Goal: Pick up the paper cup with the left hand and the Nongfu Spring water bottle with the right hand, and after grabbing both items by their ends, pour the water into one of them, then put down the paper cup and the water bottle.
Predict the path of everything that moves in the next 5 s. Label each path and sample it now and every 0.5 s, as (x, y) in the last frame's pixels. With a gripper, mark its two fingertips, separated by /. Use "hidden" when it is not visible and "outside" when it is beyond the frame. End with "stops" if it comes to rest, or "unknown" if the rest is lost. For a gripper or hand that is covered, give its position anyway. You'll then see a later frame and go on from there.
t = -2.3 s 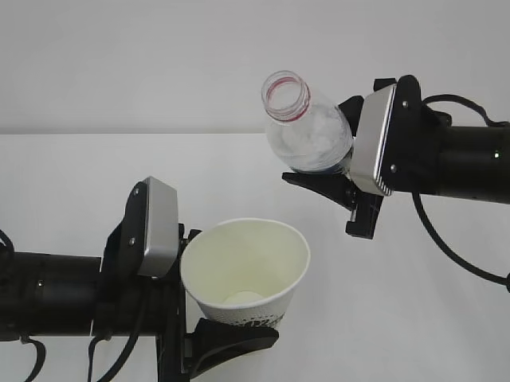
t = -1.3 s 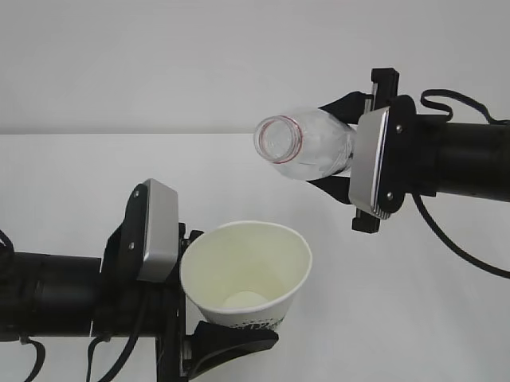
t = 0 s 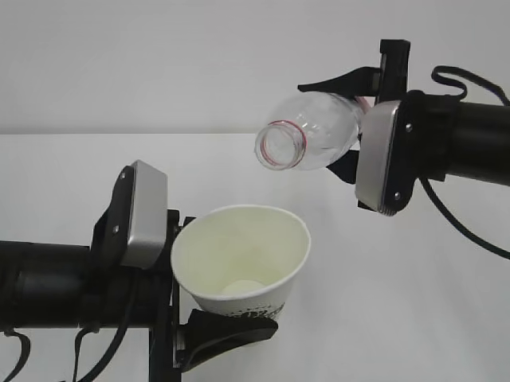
white paper cup: (241, 271) (253, 284) (253, 283) (254, 295) (255, 307) stops
clear plastic water bottle: (315, 130) (320, 108) (295, 125) (295, 128) (296, 131) (295, 137) stops
robot's left gripper: (254, 262)/(266, 321) (268, 273)/(279, 337) (268, 273)/(279, 336) (272, 282)/(280, 351) (273, 294)/(279, 366) stops
robot's right gripper: (298, 146)/(302, 97) (298, 124)/(304, 72) (276, 138)/(279, 85) (278, 139)/(280, 86) (280, 140)/(281, 88) stops

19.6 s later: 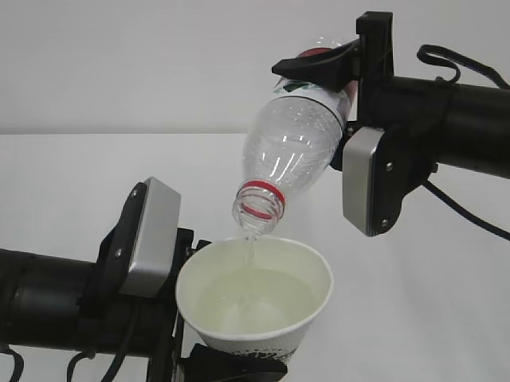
clear plastic water bottle: (296, 134) (296, 133) (296, 132) (297, 130) (297, 126) (297, 115) (297, 99) (301, 83) (305, 70) (310, 65) (311, 62)
robot's right gripper: (285, 126)/(280, 79) (285, 125)/(280, 78) (285, 125)/(280, 78) (285, 126)/(281, 77) (283, 127)/(283, 76) (281, 127)/(285, 75) (280, 127)/(287, 74) (277, 127)/(290, 75) (276, 126)/(292, 76) stops

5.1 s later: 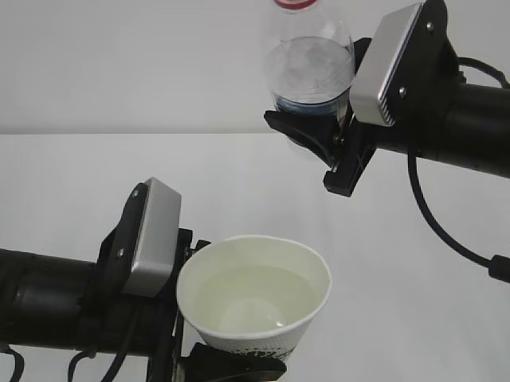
white paper cup: (254, 305) (254, 305) (253, 301) (253, 299) (253, 299) (253, 299) (253, 295) (252, 286) (251, 280) (246, 260) (233, 220)
clear plastic water bottle: (311, 62) (311, 62) (329, 44) (336, 51) (364, 41) (405, 39) (430, 43) (442, 58) (432, 85) (426, 98) (423, 103)
robot's left gripper: (267, 293)/(275, 359) (267, 293)/(275, 359) (267, 290)/(276, 355) (267, 289)/(276, 353) (267, 289)/(276, 353) (267, 288)/(276, 353) (266, 287)/(275, 350) (265, 277)/(277, 337) (264, 270)/(277, 328) (261, 254)/(277, 308) (244, 211)/(269, 251)
robot's right gripper: (274, 124)/(294, 79) (274, 124)/(294, 79) (287, 100)/(314, 63) (296, 104)/(325, 76) (323, 84)/(355, 62) (363, 79)/(398, 63) (406, 65)/(444, 56) (401, 93)/(437, 85) (391, 114)/(426, 106) (384, 131)/(417, 123) (383, 131)/(416, 123)

